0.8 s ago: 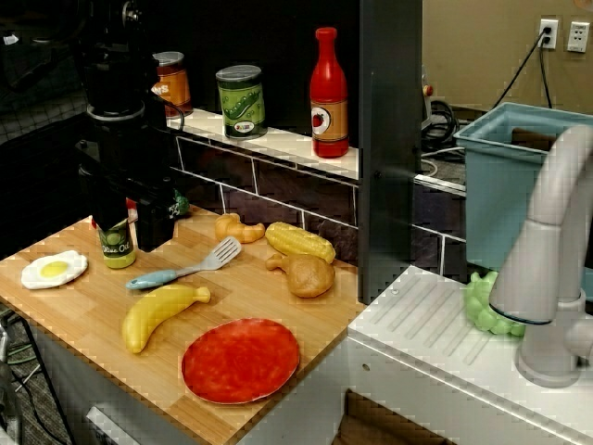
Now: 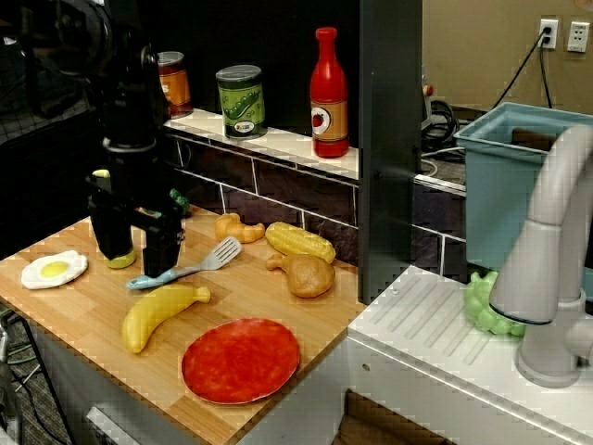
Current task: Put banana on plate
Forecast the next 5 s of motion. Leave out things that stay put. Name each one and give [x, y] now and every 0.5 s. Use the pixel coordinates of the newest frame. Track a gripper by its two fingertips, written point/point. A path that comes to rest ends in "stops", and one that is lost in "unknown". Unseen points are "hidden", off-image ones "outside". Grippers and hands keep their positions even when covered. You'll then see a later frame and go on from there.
yellow banana: [158, 311] [158, 311] [158, 311] [158, 311] [158, 311] [158, 311] [159, 311] [157, 308] [155, 278] [156, 326] [191, 324]
black robot gripper: [115, 257]/[155, 275] [91, 279]/[130, 294] [76, 293]/[116, 306] [86, 293]/[129, 303] [101, 296]/[144, 303] [114, 305]/[153, 312] [126, 314]/[163, 321] [128, 316]/[165, 321] [121, 285]/[161, 290] [123, 329]/[164, 340] [158, 328]/[201, 338]

